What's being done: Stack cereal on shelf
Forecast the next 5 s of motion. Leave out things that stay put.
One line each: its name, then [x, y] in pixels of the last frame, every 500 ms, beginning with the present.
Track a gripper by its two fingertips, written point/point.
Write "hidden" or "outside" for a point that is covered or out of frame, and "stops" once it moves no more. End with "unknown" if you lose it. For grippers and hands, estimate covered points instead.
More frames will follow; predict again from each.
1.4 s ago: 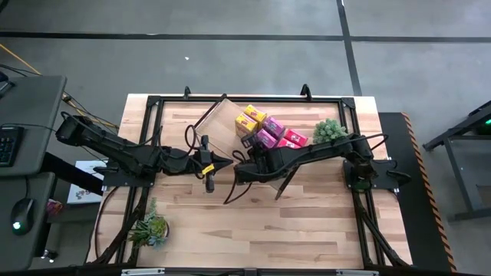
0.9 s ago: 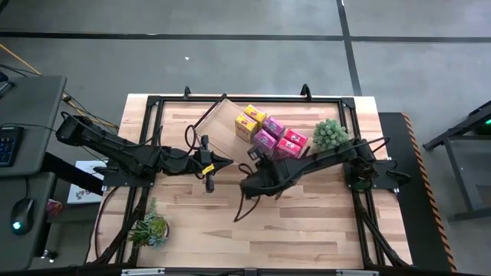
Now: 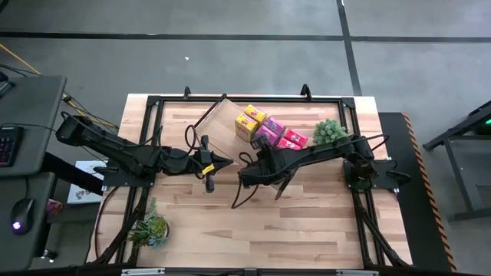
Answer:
robot's left gripper: [233, 162]/[233, 162] [231, 165]/[231, 165] [229, 162]/[229, 162] [230, 160]/[230, 160] [224, 155]/[224, 155] [207, 164]/[207, 164] [202, 171]/[202, 171] stops
robot's right gripper: [265, 152]/[265, 152] [263, 159]/[263, 159] [303, 154]/[303, 154] [327, 158]/[327, 158] [325, 161]/[325, 161] [325, 159]/[325, 159] [325, 159]/[325, 159] [327, 159]/[327, 159] [325, 164]/[325, 164] [318, 160]/[318, 160] [312, 160]/[312, 160]

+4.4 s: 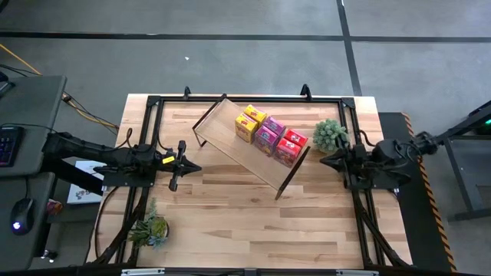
robot's right gripper: [321, 161]/[321, 161] [313, 159]/[313, 159] [311, 162]/[311, 162] [310, 169]/[310, 169] stops

